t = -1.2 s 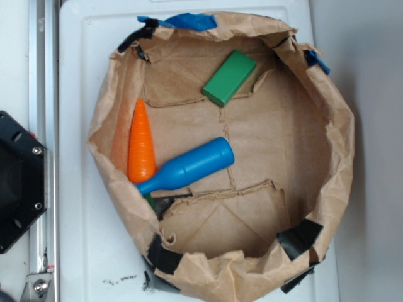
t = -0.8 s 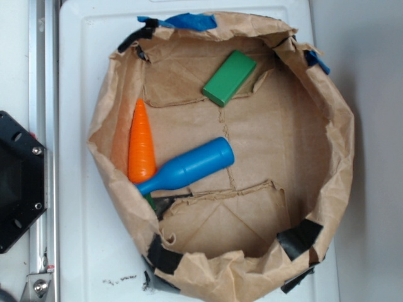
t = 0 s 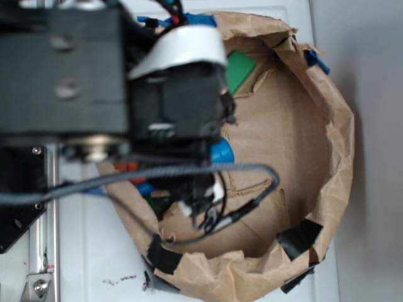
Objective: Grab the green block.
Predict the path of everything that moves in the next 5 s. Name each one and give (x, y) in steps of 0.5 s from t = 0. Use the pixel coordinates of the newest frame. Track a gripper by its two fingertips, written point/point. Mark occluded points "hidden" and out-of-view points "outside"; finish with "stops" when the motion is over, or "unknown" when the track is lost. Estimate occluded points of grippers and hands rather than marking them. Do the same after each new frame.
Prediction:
green block: (229, 78) hidden hidden hidden hidden hidden hidden (229, 78) (229, 78) (228, 84) (228, 87)
robot's right gripper: (158, 104)/(197, 172) (185, 87)/(218, 147) (187, 87)/(220, 147) (217, 85)/(253, 135) (215, 74)/(256, 116) (207, 61)/(250, 99) (205, 53)/(248, 90) (212, 59)/(253, 92) (218, 59)/(256, 93) (228, 72)/(250, 91) (220, 77)/(239, 100)

